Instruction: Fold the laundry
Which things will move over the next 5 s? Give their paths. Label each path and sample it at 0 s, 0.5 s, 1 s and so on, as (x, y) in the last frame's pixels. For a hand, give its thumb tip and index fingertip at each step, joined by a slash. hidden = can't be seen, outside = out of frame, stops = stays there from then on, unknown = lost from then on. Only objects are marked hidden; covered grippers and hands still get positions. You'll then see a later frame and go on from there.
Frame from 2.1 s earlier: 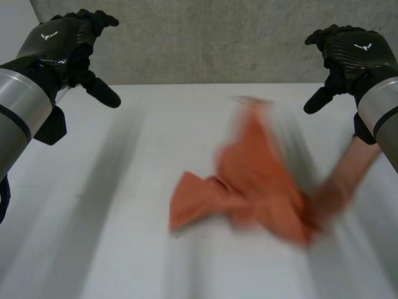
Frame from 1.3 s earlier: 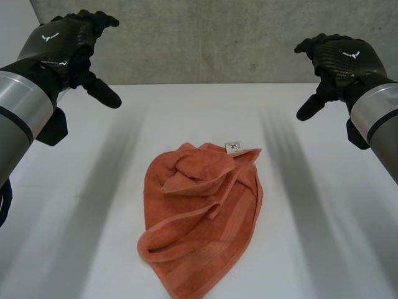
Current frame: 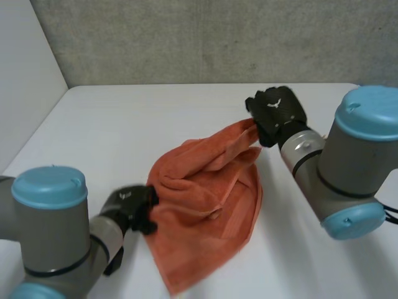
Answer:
orange towel: (204, 199) (211, 95) (215, 159) (220, 166) (211, 169) (175, 153) (183, 151) (199, 179) (197, 124) (191, 70) (206, 153)
left robot hand: (153, 229)/(156, 202) (76, 77)/(70, 52) (117, 131)/(118, 112) (118, 131)/(120, 113) (116, 118)/(118, 100) (111, 68)/(112, 45) (115, 77)/(117, 51) (113, 144)/(120, 120) (90, 115)/(96, 97) (78, 81)/(83, 64) (107, 189)/(117, 163)
right robot hand: (261, 138)/(251, 113) (356, 49)/(358, 32) (343, 122)/(340, 110) (340, 117)/(335, 98) (340, 117)/(334, 85) (304, 166)/(299, 110) (258, 210)/(246, 160) (297, 194)/(279, 161) (343, 111)/(327, 97) (346, 70)/(337, 63) (303, 178)/(294, 160)

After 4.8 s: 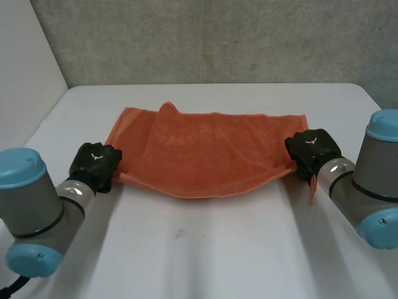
orange towel: (206, 151) (205, 155) (204, 159) (204, 160) (204, 160) (206, 157) (207, 153) (211, 150) (215, 178) (215, 141) (215, 130)
left robot hand: (108, 187)/(119, 161) (105, 193)/(115, 166) (101, 198)/(112, 171) (101, 203)/(112, 175) (105, 201)/(114, 174) (102, 187)/(108, 173) (99, 180)/(105, 166) (81, 168)/(86, 153) (88, 197)/(96, 182) (95, 158)/(101, 142) (97, 147)/(101, 132)
right robot hand: (301, 176)/(292, 157) (305, 181)/(296, 163) (309, 186)/(301, 170) (311, 188)/(303, 173) (310, 191)/(302, 175) (310, 191)/(302, 176) (313, 185)/(305, 169) (331, 172)/(319, 152) (334, 213)/(312, 191) (327, 170)/(312, 149) (326, 165)/(315, 144)

